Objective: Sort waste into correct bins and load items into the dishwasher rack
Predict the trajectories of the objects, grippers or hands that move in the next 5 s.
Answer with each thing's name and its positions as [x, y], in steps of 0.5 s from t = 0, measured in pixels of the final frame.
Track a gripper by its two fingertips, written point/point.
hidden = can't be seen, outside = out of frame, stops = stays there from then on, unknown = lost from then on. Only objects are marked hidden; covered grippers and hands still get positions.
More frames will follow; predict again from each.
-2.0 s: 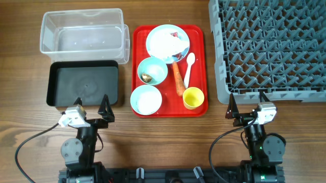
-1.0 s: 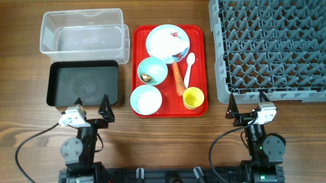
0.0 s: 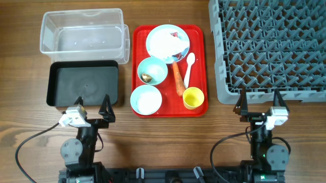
crumpled white napkin: [168, 45] [168, 45] [168, 45] [168, 45] [168, 45] [168, 45] [167, 46] [165, 46] [147, 30] [111, 22] [93, 40]
robot's left gripper: [82, 97]/[106, 95] [75, 89]/[103, 91] [67, 55]/[97, 56] [109, 32]/[135, 33] [153, 30]/[175, 33] [162, 42]/[183, 48] [166, 43]/[176, 45] [171, 47]/[171, 47] [162, 20]/[162, 20] [92, 19]/[96, 18] [102, 13]/[126, 9]
robot's right gripper: [245, 88]/[275, 89] [256, 88]/[292, 89] [255, 71]/[296, 64] [222, 26]/[248, 15] [224, 33]/[249, 30] [232, 38]/[260, 37] [232, 39]/[260, 38] [233, 40]/[262, 38] stops

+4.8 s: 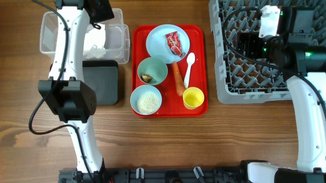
red wrapper: [174, 44] [174, 44] [174, 44] hidden hidden [115, 39] [114, 38] stops
robot's left gripper: [82, 22]/[106, 15] [157, 25]/[179, 28] [164, 43]/[184, 47] [173, 46]/[174, 46] [167, 35]/[167, 35] [106, 25]/[108, 25] [97, 30]/[121, 27] [148, 49]/[172, 54] [154, 69]/[175, 72] [159, 72]/[170, 74] [164, 71]/[164, 71]

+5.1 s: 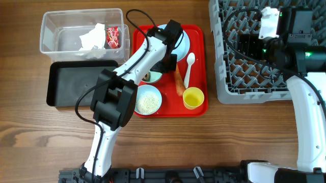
green bowl: [149, 69] [144, 59] [107, 71] [98, 76] [91, 75] [90, 68] [90, 63] [133, 52] [148, 54] [144, 64] [146, 69]
brown food scrap: [144, 76] [140, 65] [103, 73] hidden hidden hidden [72, 87] hidden [75, 88] stops
robot's left gripper: [164, 71]/[164, 71] [159, 58]/[159, 58] [122, 66]/[122, 66] [102, 70]/[103, 70] [88, 67]/[88, 67] [84, 57]/[84, 57] [83, 55]/[83, 55] [130, 38]/[130, 38] [163, 56]/[163, 56] [160, 66]/[160, 66] [155, 68]/[166, 71]

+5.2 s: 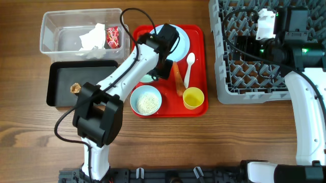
light blue bowl: [146, 100] [146, 100] [146, 100] [145, 100] [131, 93] [110, 80] [98, 76] [101, 74] [95, 64] [94, 59] [94, 57]
white rice: [148, 103] [148, 103] [148, 103] [146, 104] [133, 96] [111, 83] [94, 81] [96, 83] [94, 87] stops
yellow cup: [193, 98] [193, 98] [193, 98] [192, 98] [190, 101] [186, 104] stops
robot's left gripper: [152, 71]/[164, 75] [157, 89]/[167, 90] [157, 95]/[163, 94] [160, 97]/[160, 97] [149, 95]/[149, 95] [122, 73]/[122, 73] [101, 69]/[101, 69] [102, 68]/[102, 68] [89, 58]/[89, 58] [86, 51]/[86, 51] [86, 51]/[86, 51]

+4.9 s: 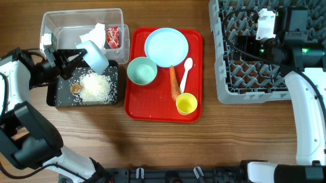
light blue bowl: [94, 57] [95, 59] [120, 64] [144, 88] [143, 96] [146, 99] stops
yellow cup: [186, 104] [186, 104] [186, 104] [186, 104] [186, 104] [186, 104] [186, 104] [186, 104] [185, 99] [183, 76] [175, 51]
robot's left gripper: [86, 51]/[86, 51] [86, 52]/[86, 52] [122, 60]/[122, 60] [159, 89]/[159, 89] [156, 98]/[156, 98] [149, 97]/[164, 102] [160, 87]/[177, 91] [173, 99]/[185, 106] [176, 103]/[178, 104] [177, 85]/[177, 85] [165, 47]/[165, 47]
robot's right gripper: [230, 46]/[256, 45] [230, 46]/[256, 45] [230, 46]/[256, 45] [230, 46]/[257, 46] [230, 46]/[256, 46] [230, 46]/[256, 46] [230, 47]/[256, 46] [230, 46]/[256, 45] [230, 46]/[256, 45] [227, 45]/[252, 44] [208, 28]/[224, 19]

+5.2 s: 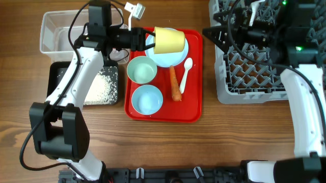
yellow cup: [169, 41] [170, 35] [169, 35] [171, 35] [190, 34] [209, 34] [228, 46] [246, 61] [265, 76] [266, 81] [263, 83]
robot's left gripper: [164, 40]/[164, 40] [166, 35]/[166, 35] [166, 36]/[166, 36] [166, 35]/[166, 36] [166, 35]/[166, 36] [163, 35]/[167, 34] [146, 45]/[157, 40] [141, 46]/[154, 40] stops
robot's right gripper: [203, 32]/[212, 18] [175, 47]/[176, 32] [167, 46]/[168, 35] [166, 46]/[167, 34] [182, 39]/[183, 28] [206, 38]/[212, 35] [240, 50]/[257, 53] [270, 63]/[289, 71] [264, 75]/[281, 81] [261, 76]/[280, 83] [259, 73]/[284, 82]

